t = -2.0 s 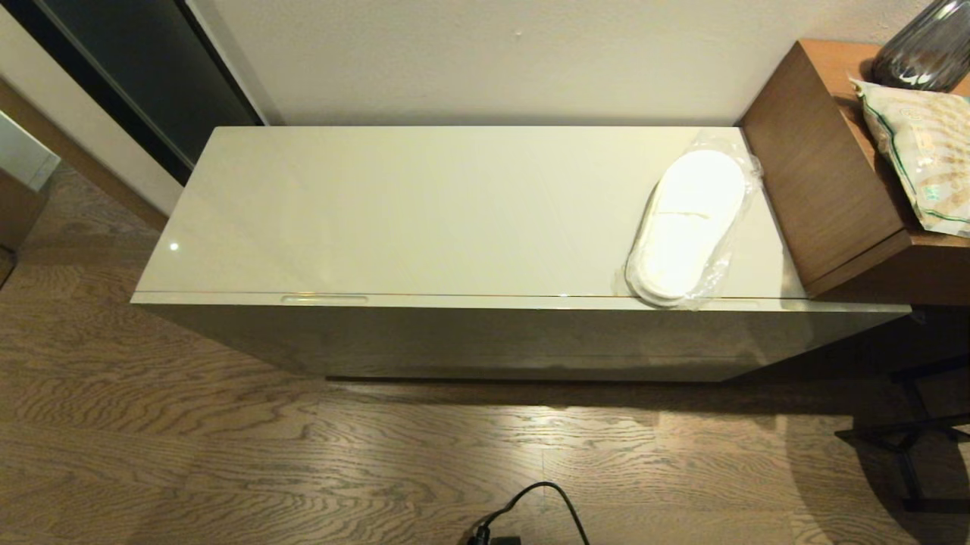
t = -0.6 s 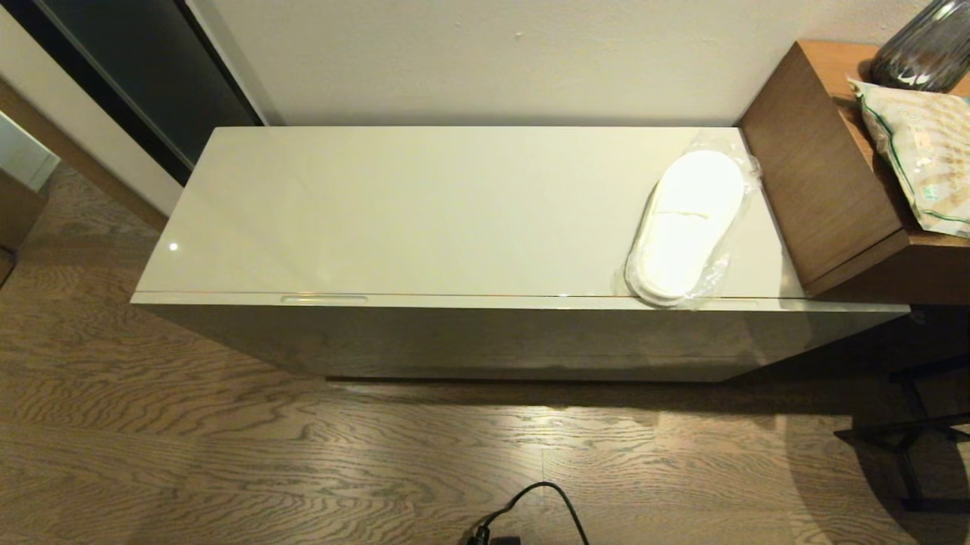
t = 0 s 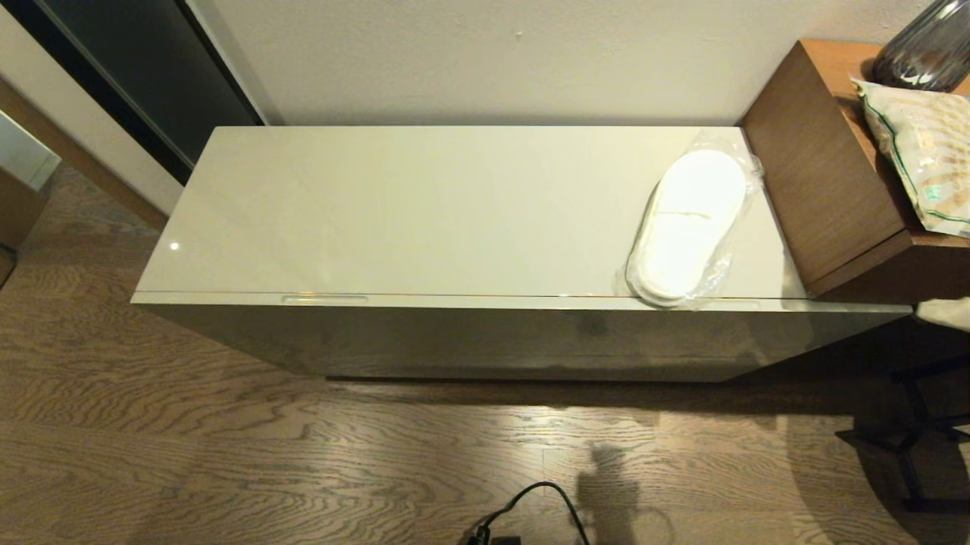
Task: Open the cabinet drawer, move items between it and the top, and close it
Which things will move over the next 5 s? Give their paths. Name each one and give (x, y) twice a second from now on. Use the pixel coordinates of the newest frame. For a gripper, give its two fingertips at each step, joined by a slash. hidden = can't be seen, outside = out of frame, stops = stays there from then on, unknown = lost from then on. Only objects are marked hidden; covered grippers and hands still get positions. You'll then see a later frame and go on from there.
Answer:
glossy cabinet drawer: (520, 318) (520, 318) (520, 318) (520, 318) (520, 319) (517, 337) (512, 384) (514, 399) (515, 414) (515, 422) (515, 422)
patterned tissue pack: hidden hidden hidden hidden hidden hidden (310, 354) (306, 373) (302, 392) (300, 403) (300, 403)
robot's right gripper: (889, 305)/(892, 306) (739, 286)/(741, 286) (722, 314)/(724, 315) (713, 291)/(715, 292) (705, 308)/(707, 309) (701, 365)/(702, 365) (748, 441)/(750, 442) (888, 493)/(891, 494) (870, 426)/(872, 428) (773, 306)/(796, 319) (689, 234)/(737, 258)

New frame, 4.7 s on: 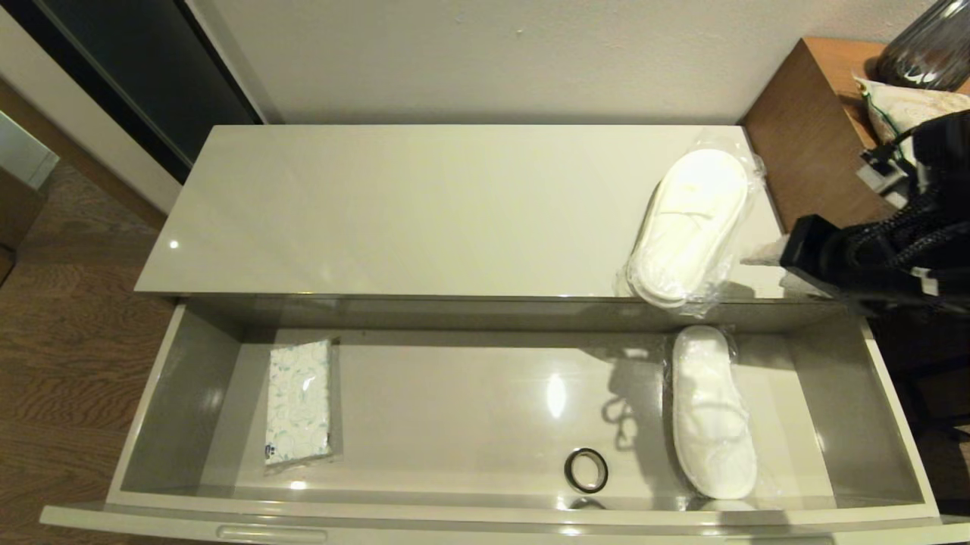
wrapped white slippers: (690, 226) (689, 224) (687, 223) (685, 228) (702, 261) (733, 327) (706, 402) (677, 423) (658, 419) (668, 413) (670, 413)
robot's right gripper: (719, 262)/(757, 283) (671, 231)/(724, 257) (633, 251)/(691, 273) (629, 269)/(663, 280) (675, 296)/(692, 302) (703, 366)/(716, 369) (697, 448)/(709, 448) (662, 457)/(673, 459) (657, 419)/(667, 422) (655, 398)/(700, 409) (718, 421)/(796, 442)

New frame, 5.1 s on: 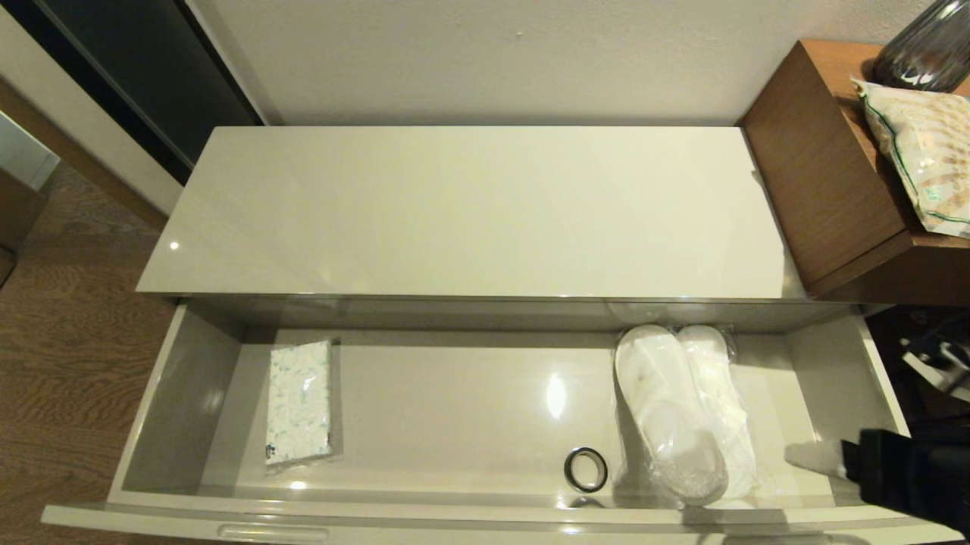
robot's right gripper: (757, 454)/(848, 482) (847, 522)/outside (871, 510)/(930, 531) (916, 517)/(919, 518) outside outside outside outside outside outside outside

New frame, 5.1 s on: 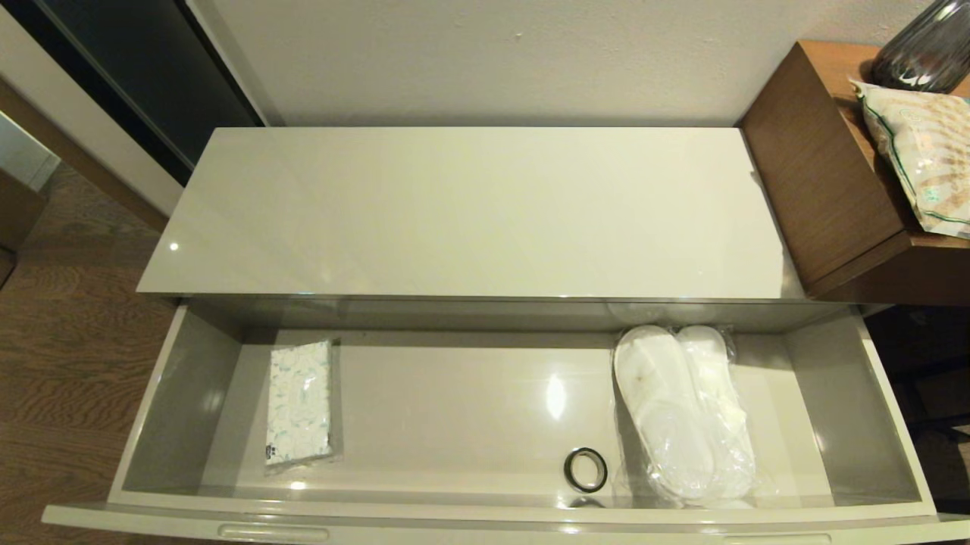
robot's left gripper: outside outside (141, 379)/(145, 378) (208, 399)/(212, 398) (223, 413)/(227, 412) (235, 379)/(238, 378) (216, 380)/(252, 372) (218, 377)/(276, 364) (224, 387)/(289, 372) (242, 401)/(309, 387) (266, 410)/(333, 400)

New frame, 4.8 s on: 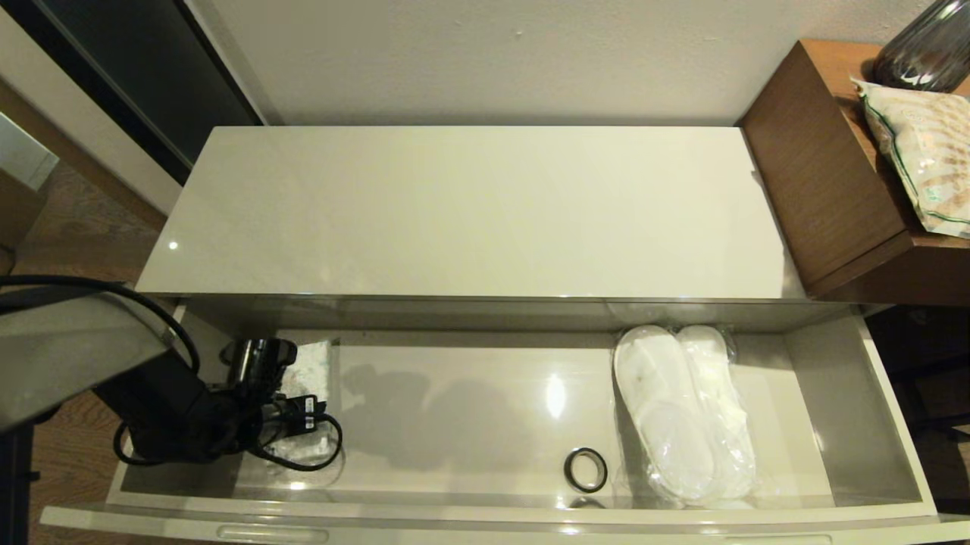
robot's left gripper: (261, 405)/(328, 394) (271, 409)/(339, 401) (278, 395)/(343, 387) (275, 380)/(338, 370) (270, 381)/(333, 369) (266, 382)/(328, 370) (267, 384)/(329, 373) (269, 386)/(331, 375) (273, 386)/(337, 376) (261, 399)/(332, 386) (249, 402)/(324, 388)

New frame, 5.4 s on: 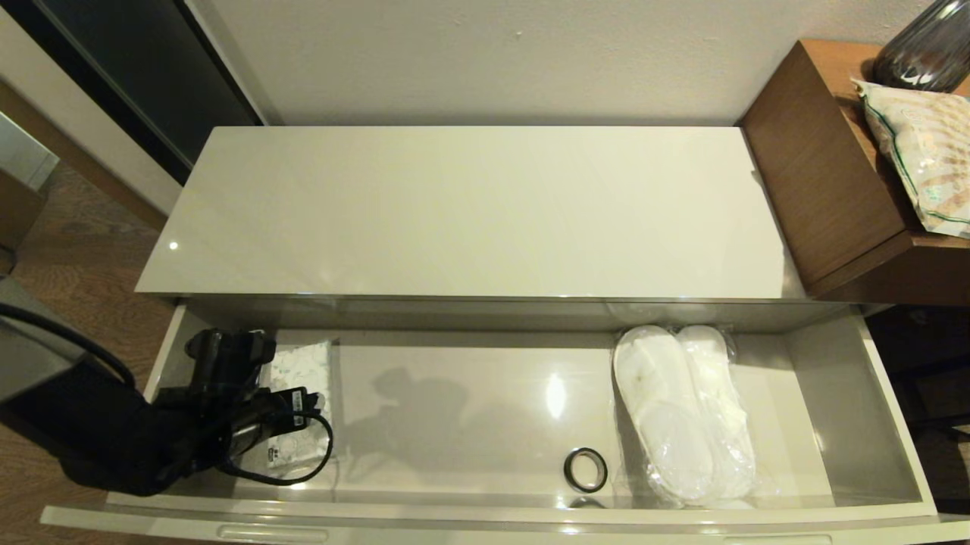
patterned tissue pack: (302, 404) (302, 404) (301, 405) (300, 406) (312, 411) (325, 415) (327, 416) (327, 417) (327, 417) (324, 418) (307, 419)
robot's left gripper: (250, 397)/(323, 383) (257, 383)/(324, 368) (246, 394)/(312, 377) (251, 399)/(315, 382) (269, 407)/(332, 392) (287, 407)/(350, 396) (308, 410)/(347, 403) (318, 410)/(347, 406) (317, 413)/(346, 408) (316, 412)/(345, 408) (304, 402)/(306, 402)

